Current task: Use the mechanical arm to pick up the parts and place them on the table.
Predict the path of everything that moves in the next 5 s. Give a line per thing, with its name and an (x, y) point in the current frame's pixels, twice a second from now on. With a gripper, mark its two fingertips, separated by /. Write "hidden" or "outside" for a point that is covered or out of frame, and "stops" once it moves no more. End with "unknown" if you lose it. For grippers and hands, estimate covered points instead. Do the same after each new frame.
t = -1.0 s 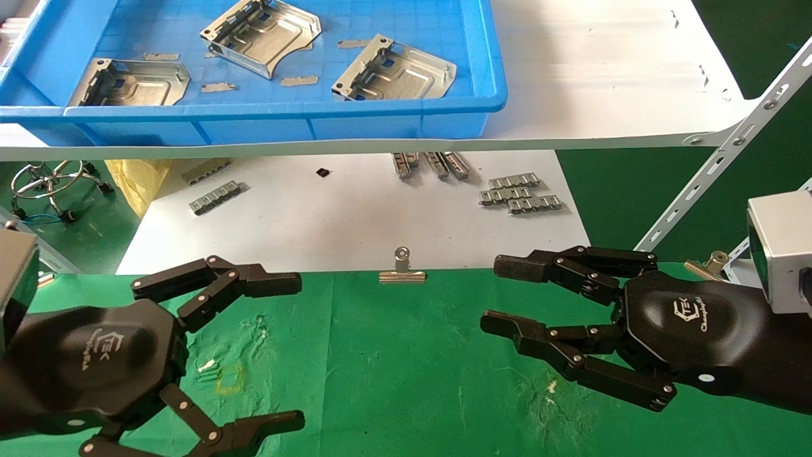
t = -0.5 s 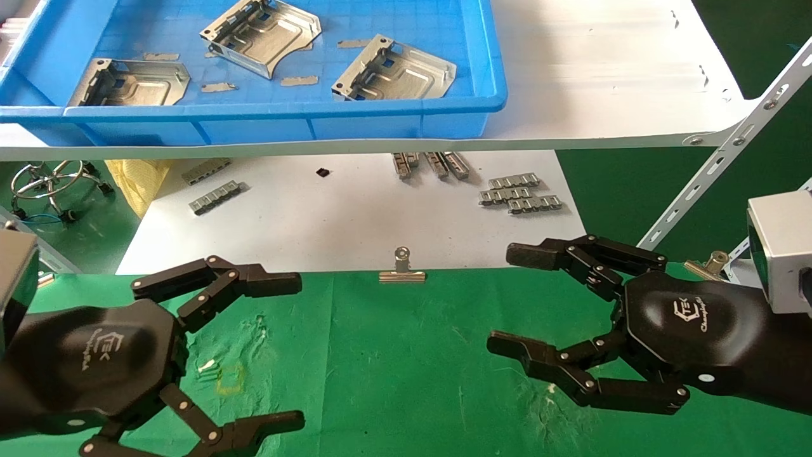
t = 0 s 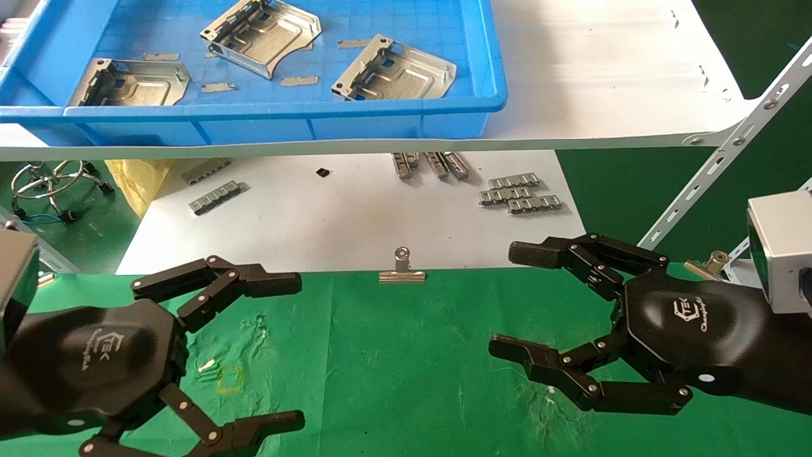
stamped metal bracket: (263, 34) (263, 34) (263, 34) (263, 34) (263, 34) (263, 34) (264, 35) (267, 35) (291, 9) (293, 110) (266, 227)
robot's left gripper: (300, 403)/(297, 290) (300, 403)/(297, 290) (306, 317)/(295, 216) (318, 32)/outside (279, 18)/outside (270, 29)/outside (261, 26)/(226, 5) (253, 12)/(237, 2) outside (294, 67)/(291, 57) (245, 246)/(245, 236)
robot's right gripper: (498, 337)/(510, 246) (492, 322)/(501, 254) (487, 299)/(491, 271) (487, 288)/(488, 281) (487, 287)/(488, 282) (487, 287)/(488, 282) (487, 287)/(488, 282) (487, 287)/(488, 282) (487, 292)/(489, 277) (489, 314)/(497, 260) (498, 337)/(510, 246)

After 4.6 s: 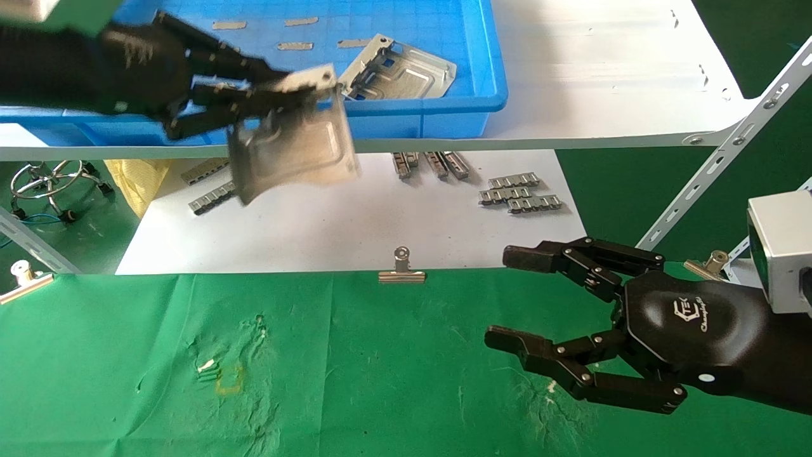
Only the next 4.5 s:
stamped metal bracket: (292, 137) (260, 250) (228, 362) (225, 373) (227, 364) stops
robot's left gripper: (284, 95)/(282, 84) (238, 280)/(239, 270) (234, 343)/(235, 335) (244, 328)/(245, 317) (262, 295)/(257, 268) (270, 304)/(260, 257) (289, 312)/(277, 251) (299, 322)/(288, 251) (301, 354)/(293, 264) (300, 408)/(297, 293)
robot's right gripper: (491, 319)/(500, 256) (500, 340)/(512, 244) stops

